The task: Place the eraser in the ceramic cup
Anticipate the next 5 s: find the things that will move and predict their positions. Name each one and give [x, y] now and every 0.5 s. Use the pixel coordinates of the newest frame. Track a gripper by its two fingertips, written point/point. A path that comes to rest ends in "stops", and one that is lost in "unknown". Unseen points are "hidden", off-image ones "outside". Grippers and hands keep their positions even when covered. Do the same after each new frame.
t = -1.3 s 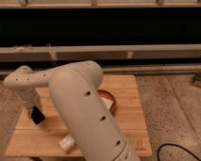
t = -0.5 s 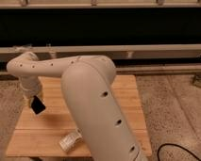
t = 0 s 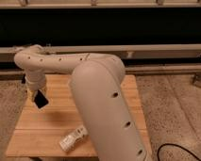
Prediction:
black eraser: [41, 99] [45, 97] [50, 94] [55, 92] [59, 90] [64, 87] [69, 85] [73, 82] [75, 82] [76, 83] [76, 83]
robot's right gripper: [38, 98]/[39, 97] [39, 93]/[40, 92] [43, 79]/[44, 78] [47, 76]/[48, 76] [60, 74]/[61, 73] [64, 75]/[65, 75] [73, 76]/[74, 75] [73, 77]/[74, 77] [73, 78]/[74, 77] [73, 79]/[75, 78] [74, 80]/[75, 79]

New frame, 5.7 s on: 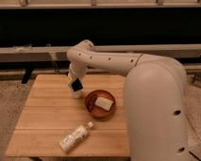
black eraser: [77, 85] [77, 86] [77, 83] [77, 76] [76, 73] [74, 75] [74, 77] [74, 78] [75, 78] [75, 81] [76, 85]
robot's right gripper: [71, 82]/[78, 79] [73, 82]/[77, 80] [74, 78]/[75, 78] [74, 72]/[75, 71] [73, 69]/[75, 68] [71, 72]/[73, 71] [71, 73]/[73, 72] [69, 75]/[74, 73] [64, 77]/[79, 71] [63, 78]/[81, 70] [64, 78]/[81, 70]

